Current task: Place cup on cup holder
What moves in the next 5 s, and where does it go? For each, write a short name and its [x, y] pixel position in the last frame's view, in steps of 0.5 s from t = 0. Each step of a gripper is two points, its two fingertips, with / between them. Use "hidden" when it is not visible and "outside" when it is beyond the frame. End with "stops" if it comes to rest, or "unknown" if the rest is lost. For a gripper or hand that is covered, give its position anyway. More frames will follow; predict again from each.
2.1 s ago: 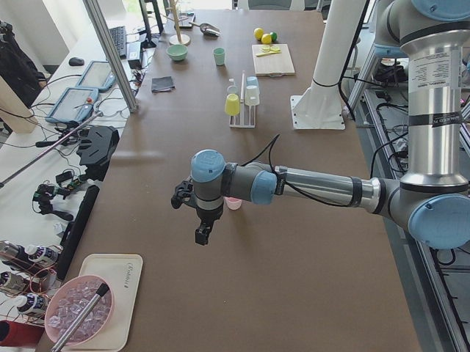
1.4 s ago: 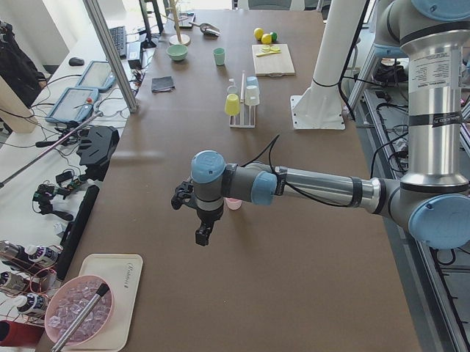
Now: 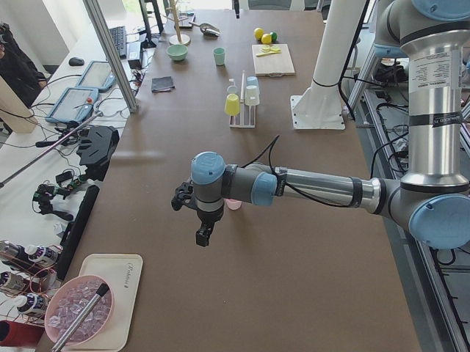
robot's left gripper: [206, 243]/[217, 221] [206, 244]/[217, 221] [206, 243]/[217, 221] [206, 243]/[217, 221] [204, 241]/[215, 218] [201, 238]/[214, 216] [192, 211]/[205, 191] [189, 195]/[198, 176] [194, 194]/[202, 175] [203, 193]/[210, 175] [211, 197]/[218, 179]
robot's right gripper: [238, 19]/[237, 13] [235, 26]/[232, 19] [227, 35]/[223, 27] [225, 44]/[218, 36] [222, 51]/[212, 43] [217, 56]/[204, 50] [218, 58]/[205, 54] [220, 57]/[206, 56] stops

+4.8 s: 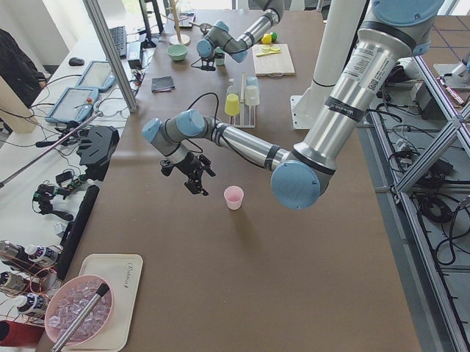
pink cup: [234, 197] [234, 197] [234, 197] [234, 197] [234, 197] [234, 197] [234, 197] [234, 197] [234, 197] [234, 194] [227, 186]
robot's left gripper: [207, 195]/[214, 177] [216, 198]/[223, 181] [222, 202]/[228, 185] [224, 205]/[231, 189] [226, 209]/[232, 192] [226, 208]/[232, 191] [229, 209]/[235, 192] [231, 209]/[237, 193] [232, 209]/[238, 194] [235, 206]/[239, 194] [229, 198]/[235, 185]
robot's right gripper: [221, 58]/[207, 57] [223, 58]/[209, 57] [225, 58]/[212, 57] [227, 59]/[214, 58] [228, 59]/[215, 58] [229, 59]/[216, 58] [229, 58]/[216, 58] [229, 57]/[216, 57] [229, 58]/[216, 57] [227, 56]/[218, 55] [220, 46]/[211, 47]

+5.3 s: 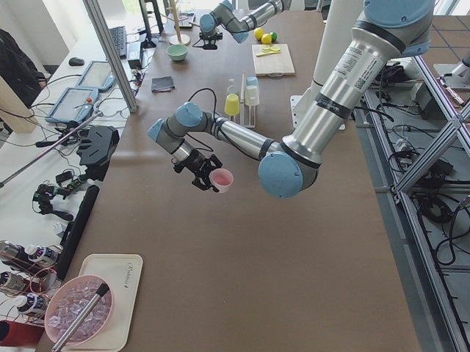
pink cup: [222, 180] [215, 170] [211, 159] [207, 148] [204, 132] [203, 109] [201, 86] [209, 72] [229, 70] [244, 69] [246, 77]
green cup: hidden hidden hidden hidden [214, 37] hidden hidden hidden hidden [228, 73] [229, 74]
robot's left gripper: [220, 192]/[227, 179] [211, 182]/[219, 170] [208, 166]/[218, 156] [200, 160]/[210, 152] [191, 138]/[201, 130] [189, 109]/[200, 101] [187, 85]/[198, 78] [200, 68]/[211, 61] [226, 63]/[236, 56] [238, 71]/[248, 65] [238, 78]/[248, 72]
robot's right gripper: [218, 41]/[208, 41] [217, 39]/[207, 38] [214, 42]/[204, 40] [215, 44]/[205, 43] [218, 44]/[208, 43] [223, 52]/[214, 52] [233, 68]/[223, 66] [231, 73]/[221, 69] [229, 77]/[219, 72] stops

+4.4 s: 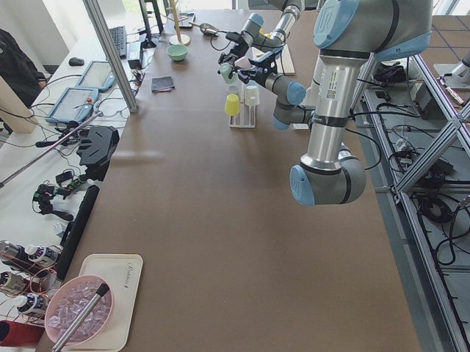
pink cup: [244, 67] [246, 75] [248, 82] [249, 84] [250, 87] [251, 88] [251, 90] [252, 94] [253, 98] [254, 103] [254, 105]
green cup: [228, 73] [229, 73] [230, 75] [231, 81] [232, 86] [232, 86] [232, 86] [232, 86] [232, 86] [232, 86] hidden
robot's left gripper: [237, 69]/[247, 62] [238, 77]/[249, 71] [240, 81]/[250, 74] [244, 83]/[254, 76] [244, 85]/[254, 78] [244, 85]/[254, 78] [244, 87]/[254, 80] [244, 90]/[253, 83] [244, 90]/[254, 83] [242, 88]/[255, 79] [231, 78]/[245, 71]
robot's right gripper: [228, 78]/[218, 74] [228, 79]/[218, 74] [230, 79]/[220, 75] [232, 79]/[222, 75] [236, 78]/[222, 74] [236, 79]/[222, 74] [237, 77]/[224, 73] [237, 69]/[225, 64] [230, 65]/[220, 58] [219, 52]/[212, 44] [218, 40]/[215, 33]

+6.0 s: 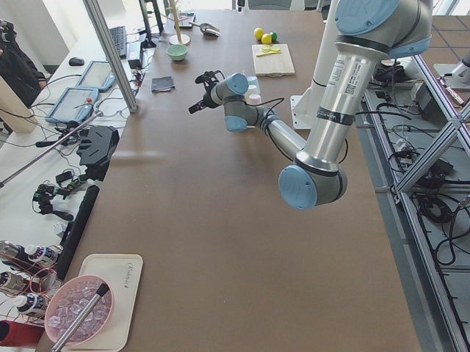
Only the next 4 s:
robot's left gripper: [191, 111]/[205, 104] [191, 127]/[204, 119] [185, 142]/[197, 131] [185, 149]/[197, 136] [182, 159]/[193, 144] [186, 178]/[194, 160] [193, 213]/[197, 192] [206, 255]/[209, 229] [213, 270]/[215, 243]
robot's right gripper: [240, 12]/[242, 8] [244, 14]/[246, 9] [246, 12]/[246, 5] [247, 6]/outside stops

